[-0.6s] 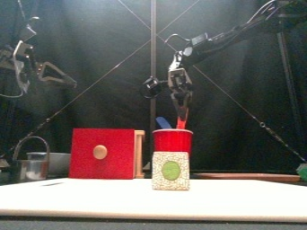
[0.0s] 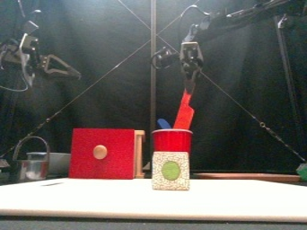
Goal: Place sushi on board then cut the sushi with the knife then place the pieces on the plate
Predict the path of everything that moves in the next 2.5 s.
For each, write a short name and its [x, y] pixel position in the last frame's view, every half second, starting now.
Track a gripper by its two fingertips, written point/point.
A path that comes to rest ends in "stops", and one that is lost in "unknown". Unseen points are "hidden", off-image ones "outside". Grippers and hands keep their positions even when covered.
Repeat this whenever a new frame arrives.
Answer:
red plastic knife: [183, 117] [166, 87] [155, 82] [149, 77] [147, 73] [147, 72]
left gripper: [81, 75]/[79, 78] [89, 73]/[87, 77] [98, 63]/[97, 72] [108, 60]/[104, 75] [117, 68]/[107, 84] [120, 78]/[114, 86]
right gripper: [189, 94]/[191, 93] [183, 64]/[186, 65] [180, 65]/[183, 67] [179, 62]/[182, 65] [179, 59]/[182, 62] [179, 59]/[183, 62]

